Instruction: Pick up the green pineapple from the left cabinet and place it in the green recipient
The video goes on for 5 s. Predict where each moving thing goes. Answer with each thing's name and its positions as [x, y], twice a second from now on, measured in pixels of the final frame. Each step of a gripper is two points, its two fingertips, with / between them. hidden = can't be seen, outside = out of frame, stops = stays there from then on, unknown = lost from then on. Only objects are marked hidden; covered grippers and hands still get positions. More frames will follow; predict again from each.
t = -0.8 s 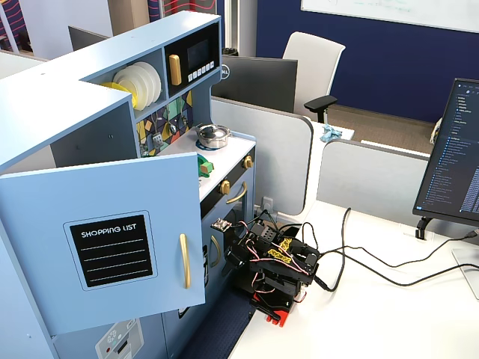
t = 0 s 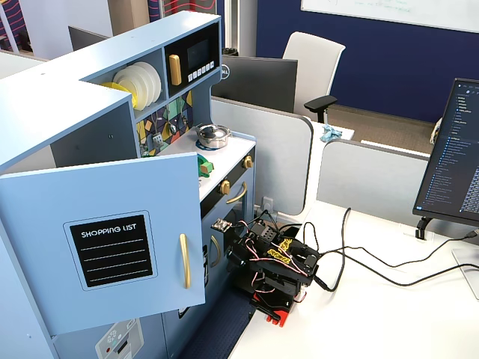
black robot gripper: [223, 274]/[226, 270] [203, 273]/[205, 268] [183, 268]/[184, 261] [162, 252]/[166, 240] [143, 249]/[149, 235] [133, 246]/[139, 232] [123, 247]/[127, 235] [127, 241]/[130, 233] [143, 227]/[146, 220] [171, 188]/[175, 181] [164, 153]/[169, 146]

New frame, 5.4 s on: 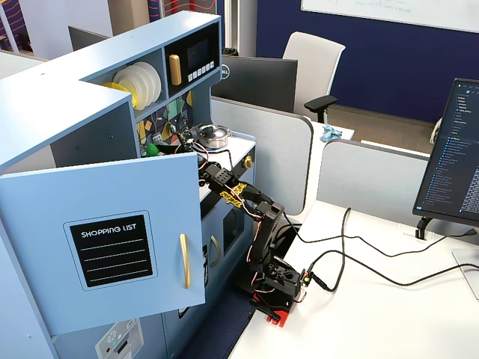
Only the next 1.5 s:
black robot gripper: [151, 154]/[156, 147] [175, 194]/[179, 187] [200, 234]/[203, 228] [224, 274]/[227, 269]

